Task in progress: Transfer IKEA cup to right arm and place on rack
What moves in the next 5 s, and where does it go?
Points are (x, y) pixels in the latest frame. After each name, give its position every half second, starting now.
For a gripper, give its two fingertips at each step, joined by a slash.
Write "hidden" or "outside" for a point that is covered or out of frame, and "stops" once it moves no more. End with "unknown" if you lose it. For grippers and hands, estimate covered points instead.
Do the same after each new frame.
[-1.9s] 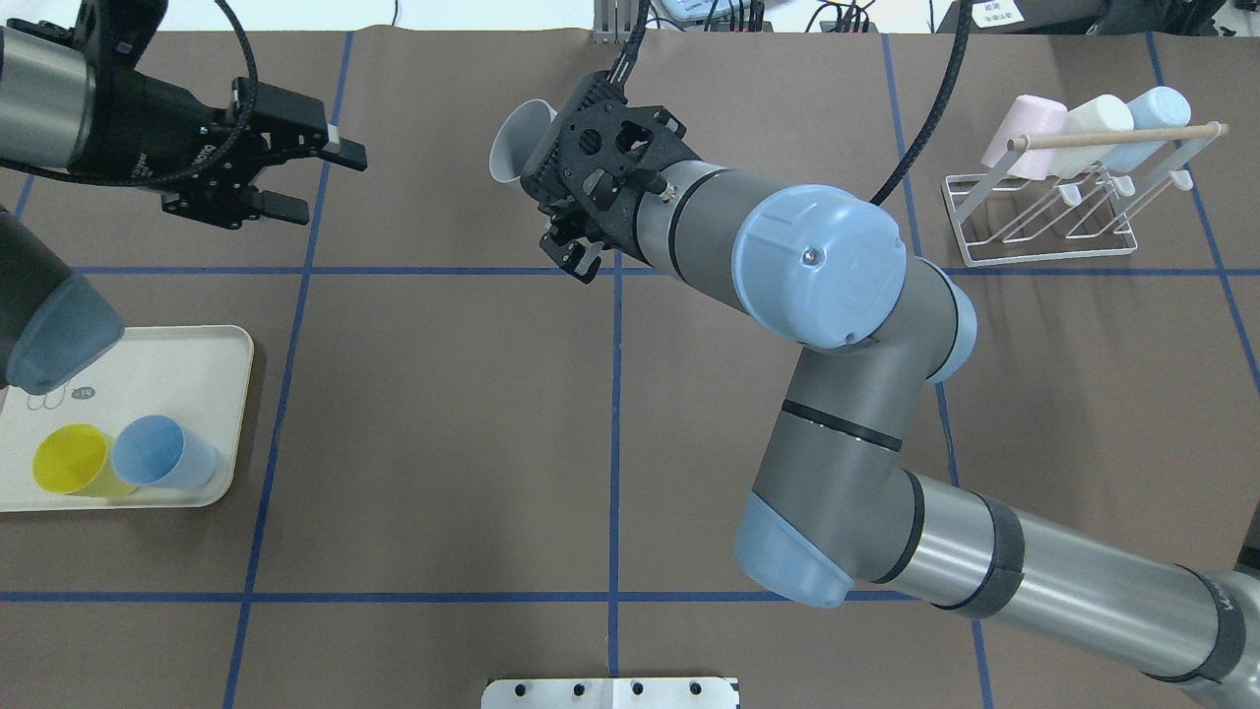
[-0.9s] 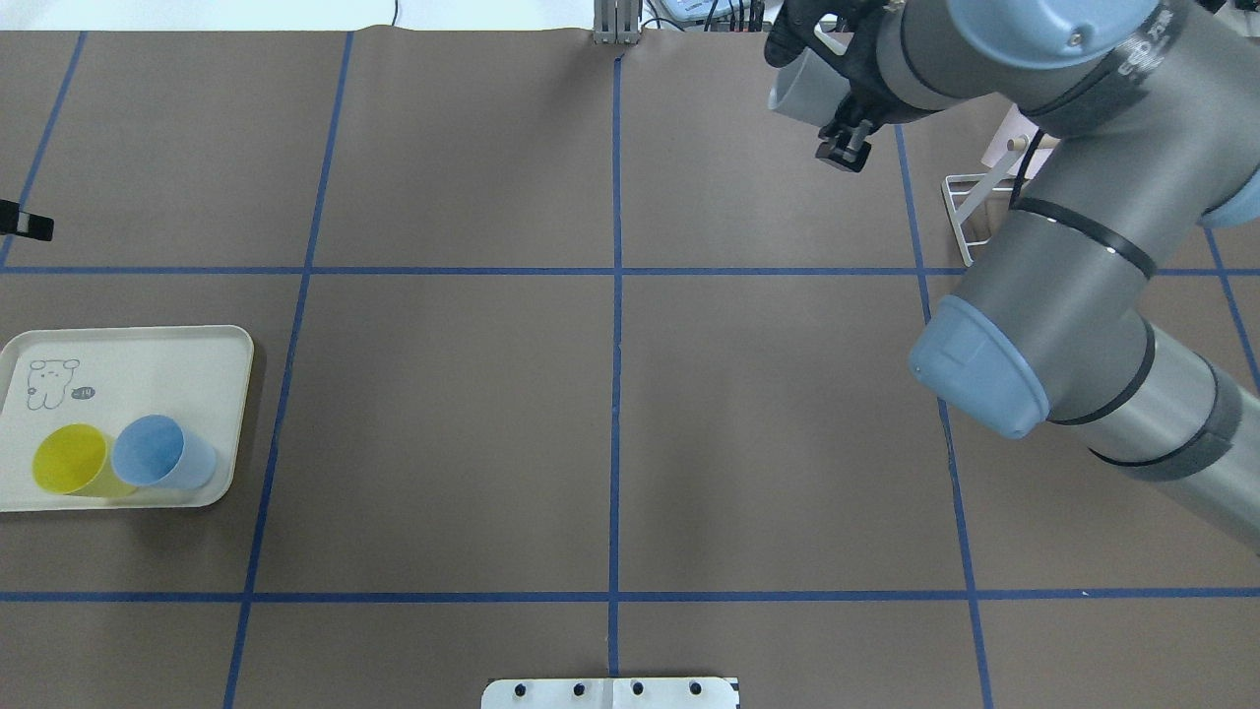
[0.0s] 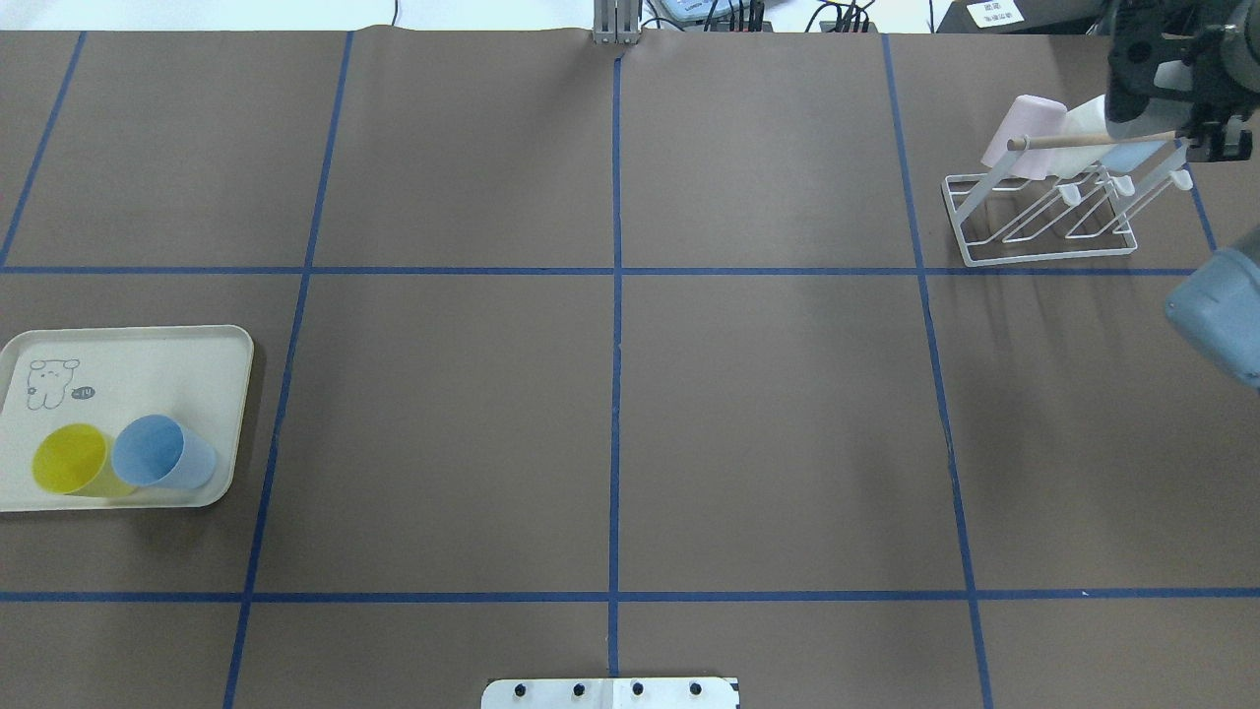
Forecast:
grey cup: (1152, 98) (1242, 121) (1248, 136) hidden hidden hidden hidden (1169, 193) stops
robot's right gripper: (1184, 129)/(1191, 59) outside outside outside outside/(1258, 127) outside/(1253, 131) (1244, 194)/(1221, 128) (1231, 193)/(1205, 120) (1238, 166)/(1207, 92) (1224, 159)/(1202, 77) (1131, 196)/(1146, 106)

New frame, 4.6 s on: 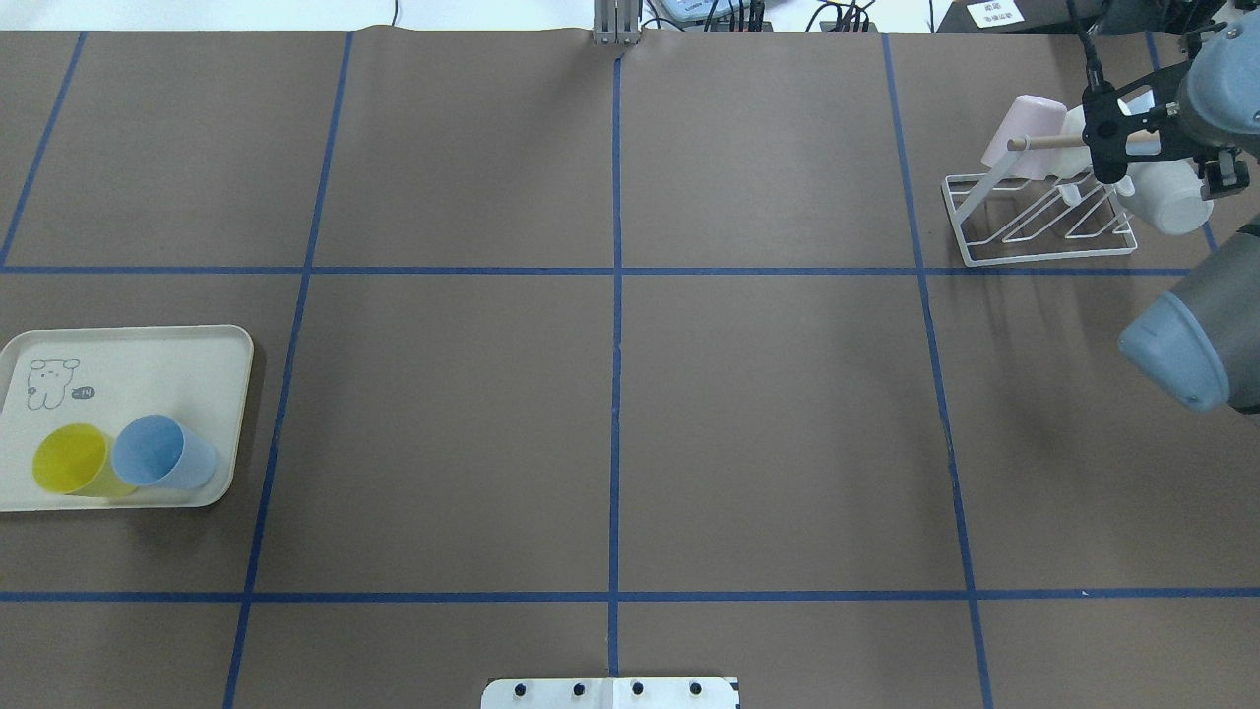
yellow cup: (83, 463) (83, 463) (83, 463) (83, 463) (83, 463) (87, 457) (89, 453) (79, 444) (43, 387) (58, 296) (138, 214)
robot's left gripper: outside outside outside/(2, 331) outside/(46, 420) outside/(66, 450) (36, 443)/(58, 448) (50, 443)/(51, 443) (47, 438)/(48, 438) outside outside (66, 214)/(66, 213)
robot's right gripper: (1206, 165)/(1192, 80) (1100, 206)/(1125, 117) (997, 212)/(1052, 138) (918, 235)/(977, 172) (908, 242)/(968, 180) (908, 243)/(967, 180) (907, 243)/(965, 180) (904, 243)/(962, 179) (878, 234)/(932, 171) (830, 234)/(878, 166) (701, 232)/(754, 161)

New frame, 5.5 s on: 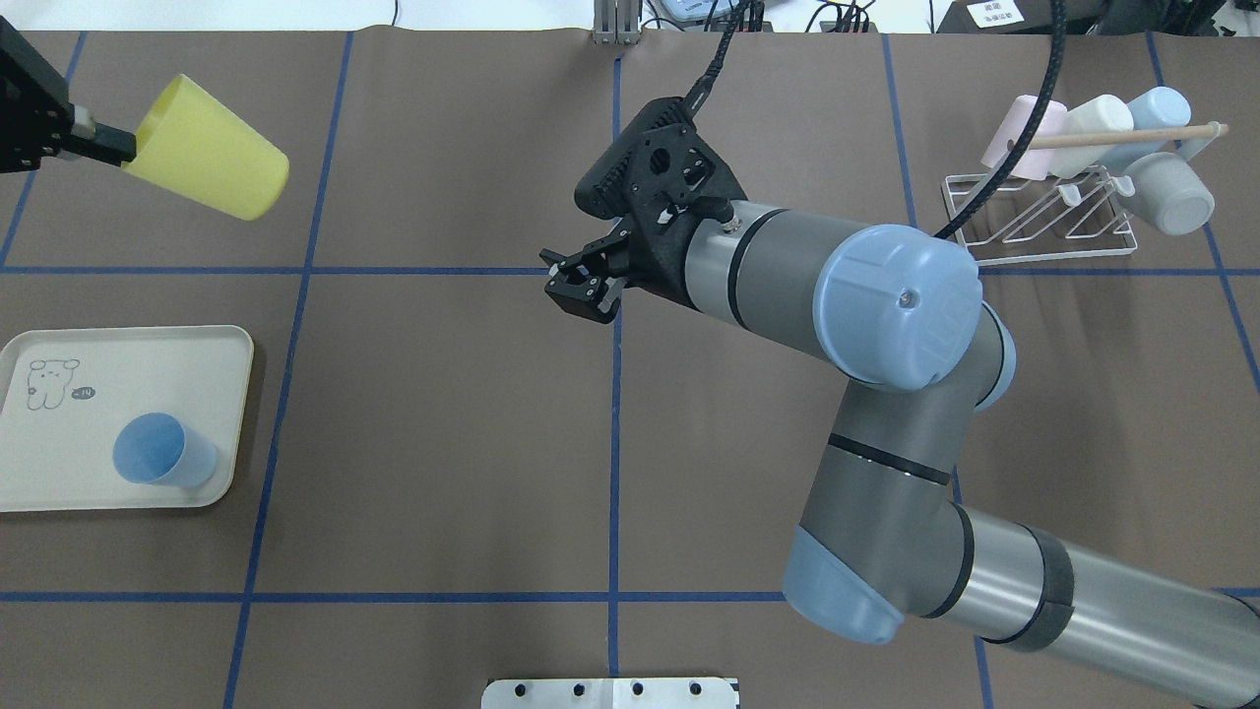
yellow cup: (207, 150) (278, 173) (332, 199) (370, 216) (391, 219) (403, 219) (409, 219) (409, 219) (409, 220) (412, 218) (444, 201)
robot's left gripper: (132, 157)/(132, 156) (208, 176)/(208, 175) (256, 199)/(256, 198) (300, 217)/(301, 216) (319, 216)/(320, 216) (333, 218)/(334, 217) (340, 215)/(341, 215) (341, 215)/(341, 214) (341, 215)/(341, 214) (347, 207)/(358, 194) (272, 194)/(324, 125)
robot's right gripper: (555, 256)/(617, 182) (493, 298)/(548, 218) (467, 312)/(520, 227) (446, 309)/(498, 220) (437, 312)/(488, 219) (427, 309)/(479, 215) (419, 312)/(472, 216) (409, 305)/(463, 209) (411, 287)/(459, 206) (415, 278)/(456, 208) (441, 269)/(482, 201)

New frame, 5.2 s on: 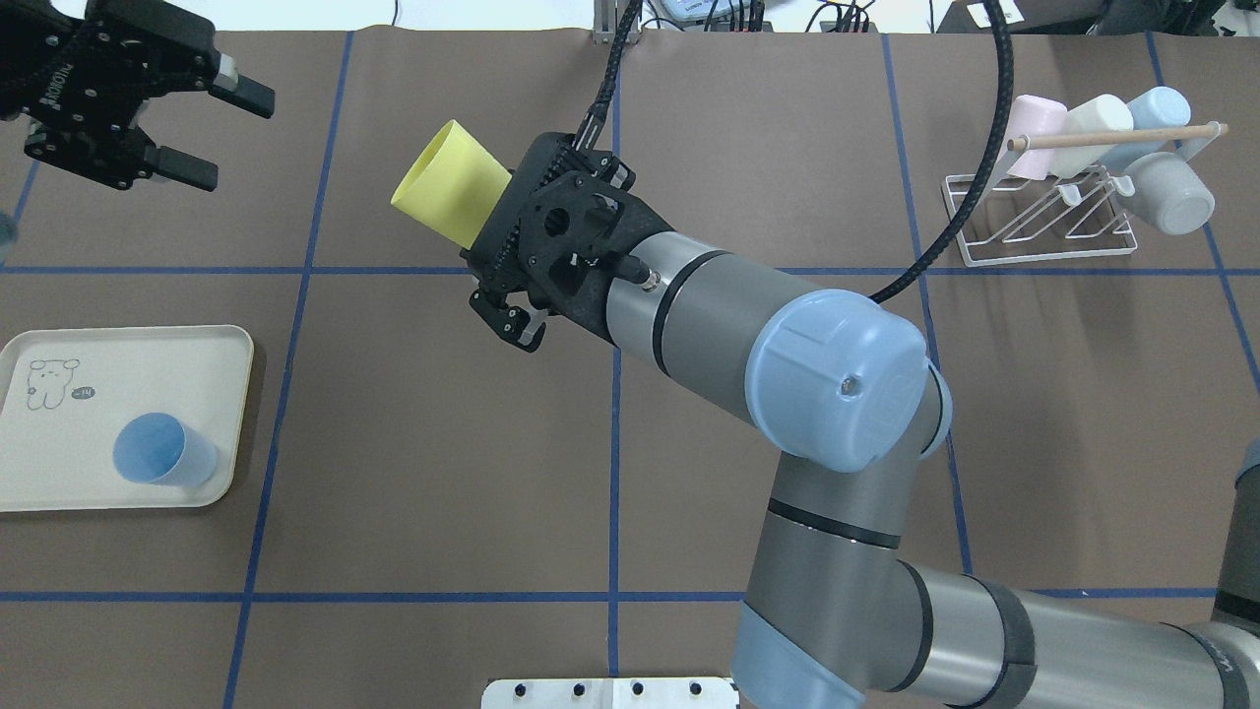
yellow cup: (463, 191) (599, 135) (750, 110) (901, 98) (1031, 123) (1111, 150) (1126, 162) (1130, 175) (1128, 180) (1120, 182) (1113, 188)
robot's left gripper: (220, 179)/(271, 112) (75, 179)/(131, 150) outside/(35, 226) outside/(12, 247) outside/(5, 253) stops
robot's right gripper: (474, 253)/(513, 185) (615, 195)/(654, 128) (779, 152)/(809, 77) (948, 136)/(960, 56) (1121, 136)/(1109, 63) (1199, 148)/(1173, 84) (1222, 142)/(1193, 86) (1225, 160)/(1197, 107) (1219, 166)/(1192, 114) (1204, 167)/(1179, 116) (1199, 175)/(1173, 125)

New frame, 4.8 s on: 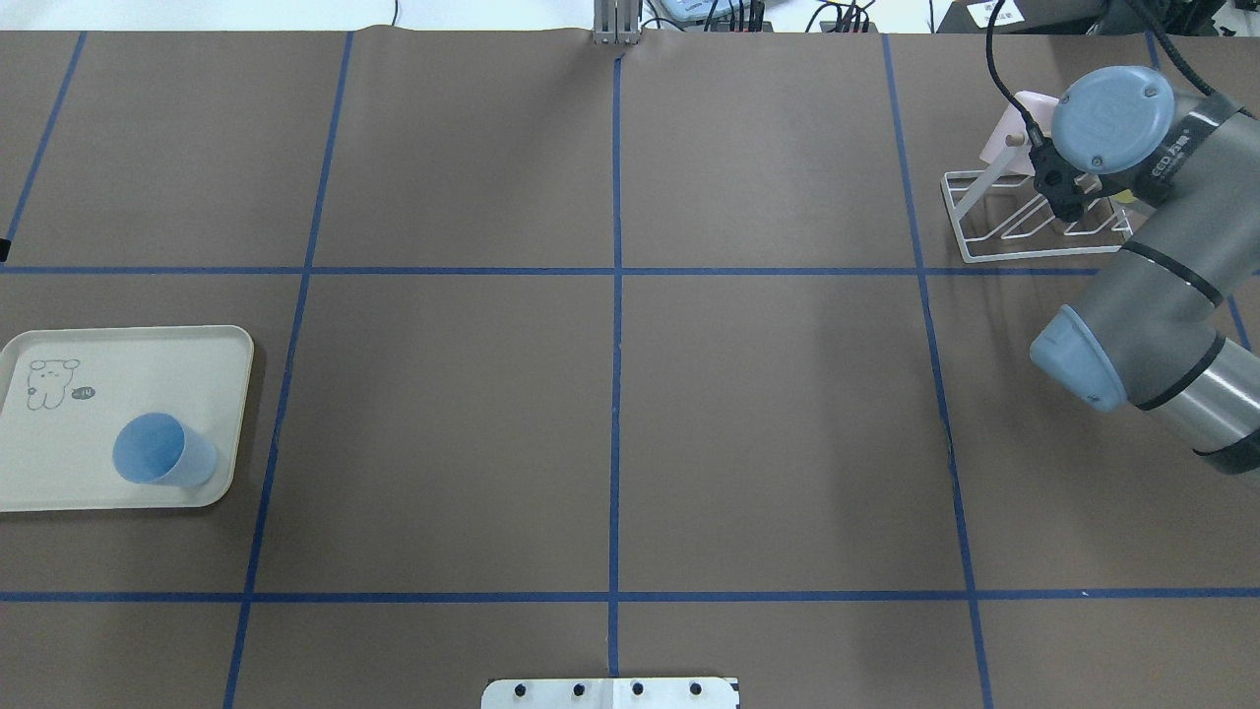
yellow cup: (1118, 183) (1107, 194) (1099, 202) (1090, 209) (1087, 209) (1087, 207) (1103, 201) stops
robot's left gripper: outside/(3, 256) outside/(4, 255) outside/(4, 255) outside/(4, 255) outside/(4, 255) outside/(2, 249) outside (18, 343)/(91, 347) (90, 418)/(163, 418) (83, 440)/(151, 440) (105, 453)/(155, 455)
robot's right gripper: (1203, 170)/(1178, 120) (1195, 179)/(1169, 129) (1188, 186)/(1161, 137) (1189, 196)/(1154, 132) (1182, 192)/(1144, 122) (1136, 190)/(1108, 112) (1041, 223)/(1043, 137) (905, 232)/(942, 152) (816, 265)/(863, 197) stops

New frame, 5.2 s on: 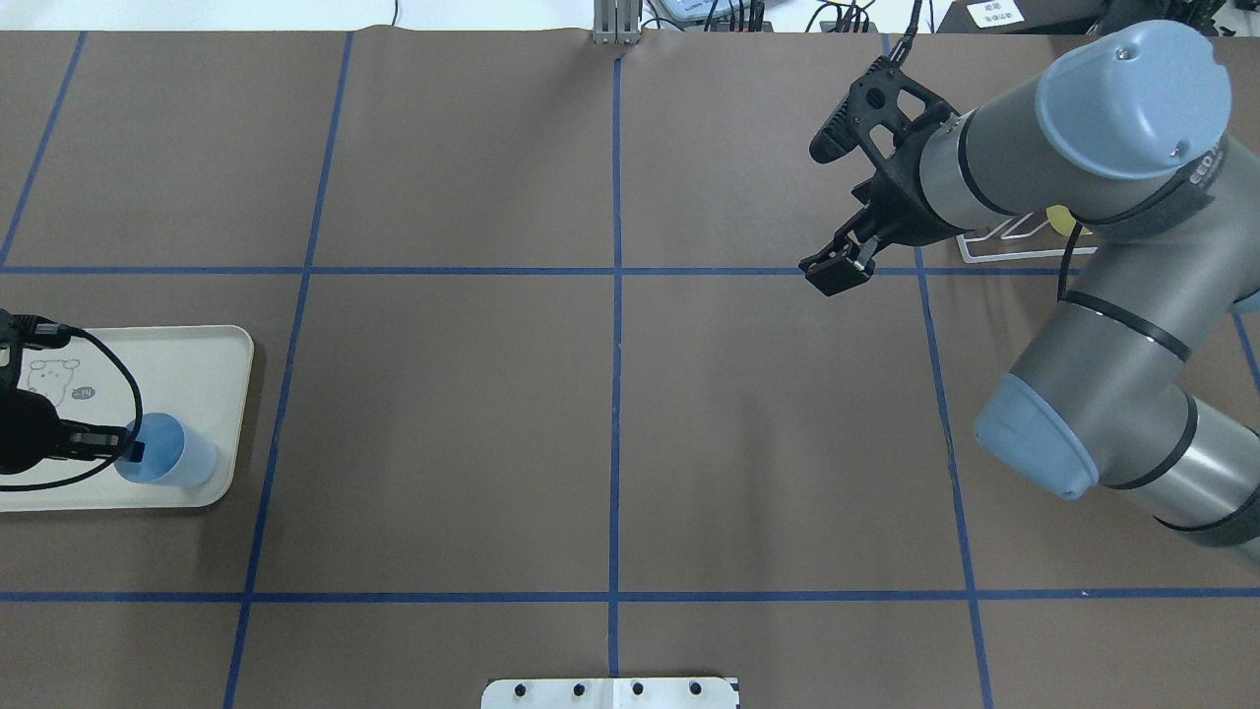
light blue cup: (165, 453) (153, 436) (115, 378) (176, 305) (266, 223) (369, 212) (413, 237) (455, 260) (463, 265) (470, 269) (475, 272)
robot's left gripper: (120, 454)/(145, 455) (121, 444)/(123, 444) (74, 383)/(75, 383) (133, 313)/(134, 313) (222, 239)/(223, 238) (325, 235)/(326, 233) (388, 264)/(389, 262) (409, 279)/(410, 278) (415, 285)/(416, 284) (421, 285)/(422, 284) (435, 298)/(436, 297)
robot's right gripper: (809, 269)/(856, 201) (807, 270)/(854, 202) (784, 274)/(830, 207) (727, 277)/(770, 209) (657, 301)/(698, 228) (568, 333)/(613, 255) (526, 350)/(574, 269) (509, 348)/(559, 266) (505, 346)/(555, 262) (498, 343)/(546, 256) (491, 339)/(541, 252)

